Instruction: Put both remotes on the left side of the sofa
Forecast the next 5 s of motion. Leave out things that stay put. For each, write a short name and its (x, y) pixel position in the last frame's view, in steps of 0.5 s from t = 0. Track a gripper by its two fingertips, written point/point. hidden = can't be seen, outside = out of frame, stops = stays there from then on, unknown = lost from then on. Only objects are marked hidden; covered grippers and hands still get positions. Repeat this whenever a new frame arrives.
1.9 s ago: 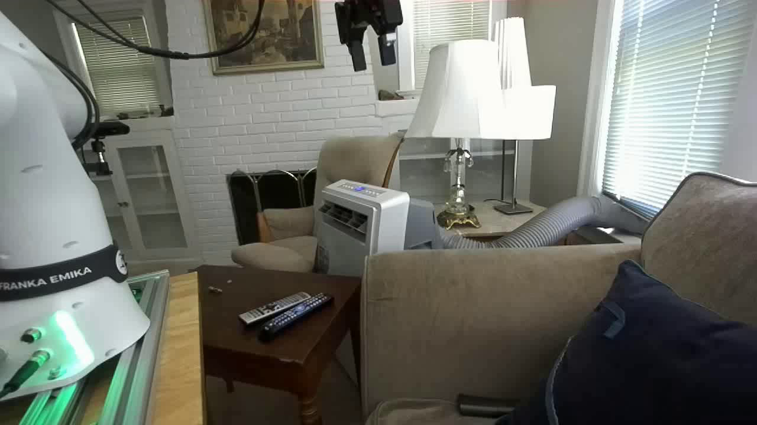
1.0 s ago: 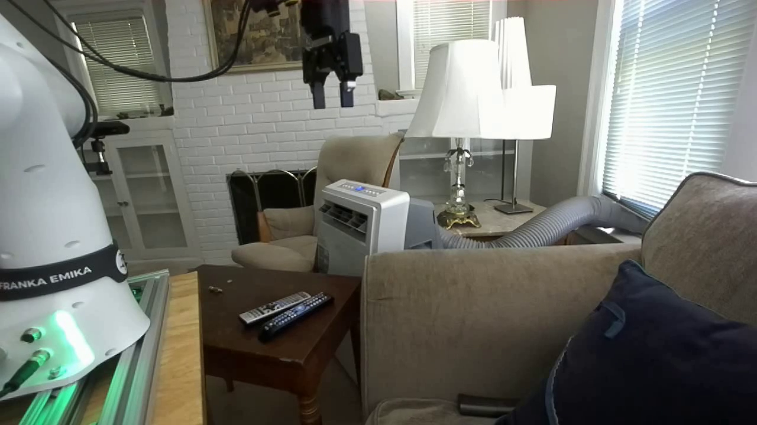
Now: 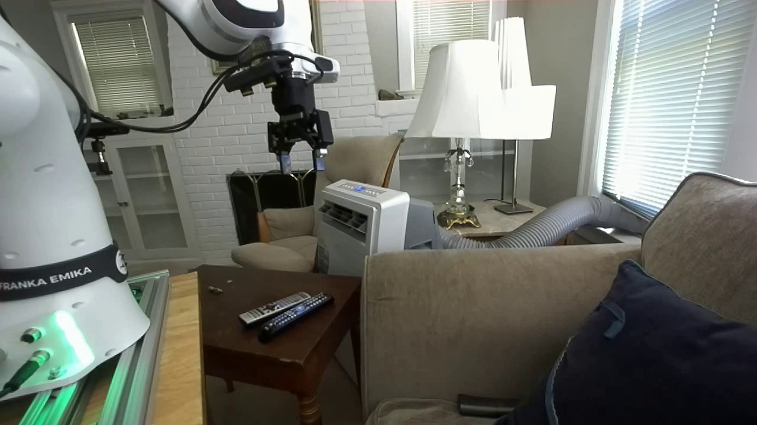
gripper: (320, 170)/(290, 174) (315, 188)/(285, 187) (315, 188)/(285, 188) (315, 188)/(285, 188) (315, 188)/(285, 188) (315, 188)/(285, 188) (312, 196)/(284, 195) (315, 224)/(286, 219) (322, 247)/(287, 239) (324, 252)/(289, 244) (301, 272)/(266, 258)

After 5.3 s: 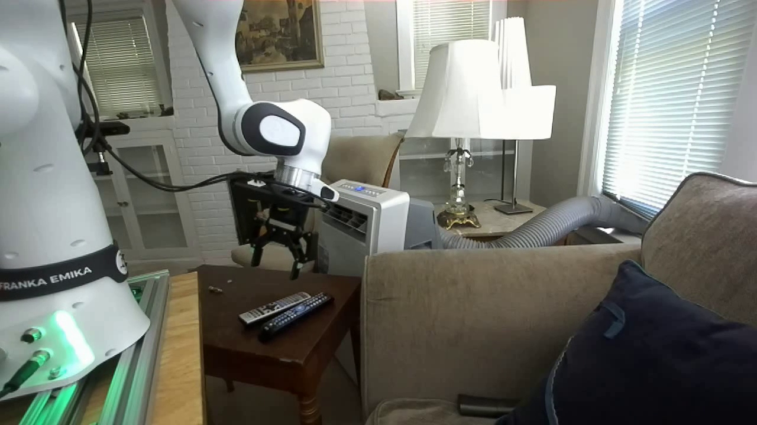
gripper: (294, 278)/(258, 267) (282, 277)/(249, 268) (294, 276)/(263, 270) (303, 292)/(274, 285) (294, 309)/(269, 301) (291, 314)/(267, 306) (296, 310)/(270, 303) (300, 307)/(275, 300) (310, 309)/(286, 300) (308, 317)/(284, 308) (301, 321)/(287, 316)

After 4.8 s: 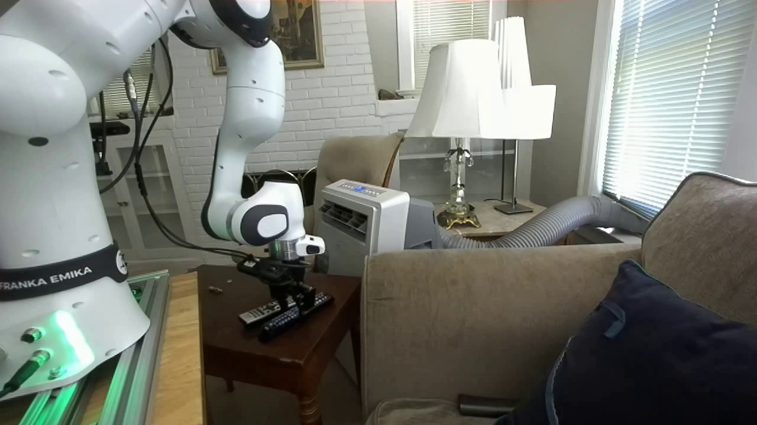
black remote: (296, 316) (297, 316) (302, 306) (329, 290) (352, 297) (388, 323) (395, 347) (402, 366) (420, 391) (425, 419) (414, 423)
gripper: (303, 321)/(286, 314) (300, 321)/(287, 316) (306, 311)/(293, 306) (333, 296)/(319, 289) (348, 308)/(341, 295) (382, 339)/(377, 323) (393, 379)/(389, 360) (394, 378)/(393, 360) (410, 403)/(410, 384) outside/(428, 420) outside/(429, 411)

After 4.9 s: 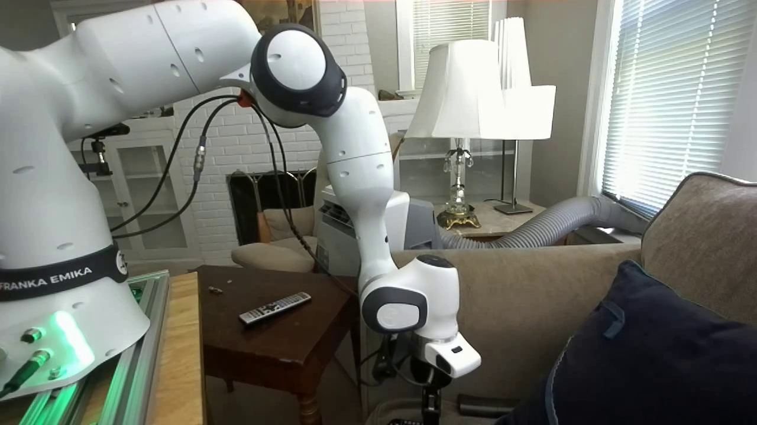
gripper: outside/(431, 415) outside/(411, 418) (372, 422)/(375, 398) (332, 386)/(326, 364) (310, 345)/(296, 326) (298, 322)/(280, 305) (281, 321)/(261, 307) (270, 319)/(249, 306) (264, 316)/(249, 307) (258, 313)/(254, 311) (271, 311)/(260, 303)

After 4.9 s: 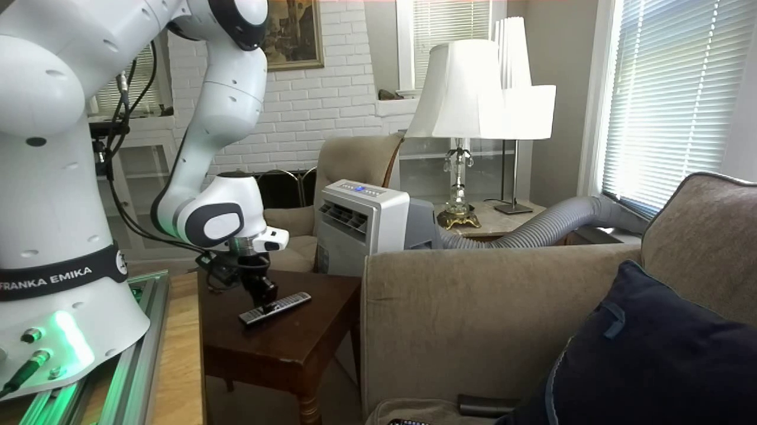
silver remote: (276, 308) (276, 308) (276, 308) (272, 306) (270, 305) (270, 305) (274, 305) (290, 308) (322, 328) (352, 350) (375, 373)
gripper: (267, 311)/(259, 306) (274, 312)/(257, 299) (274, 314)/(255, 301) (266, 316)/(247, 305) (262, 316)/(246, 308) (265, 314)/(250, 305) (267, 314)/(256, 308) (279, 318)/(270, 309) (308, 336)/(304, 324) (321, 362)/(323, 348) (366, 377)/(372, 359)

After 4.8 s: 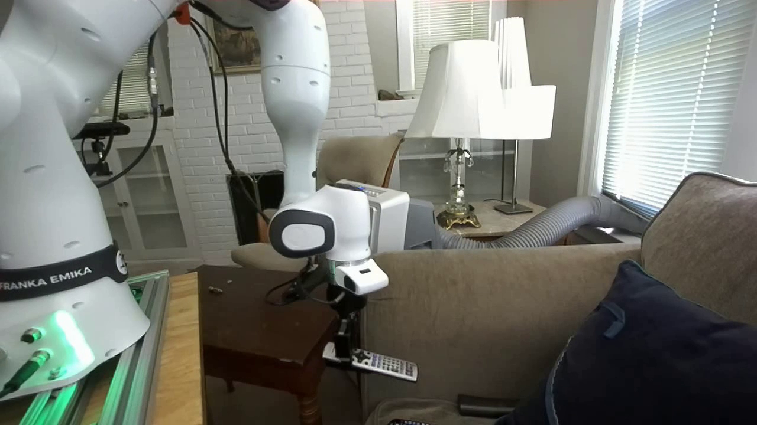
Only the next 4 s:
silver remote: (370, 362) (382, 389) (393, 416) hidden hidden hidden hidden hidden hidden
gripper: (348, 368)/(353, 352) (383, 402)/(393, 384) outside/(405, 419) outside outside outside outside outside outside/(418, 402)

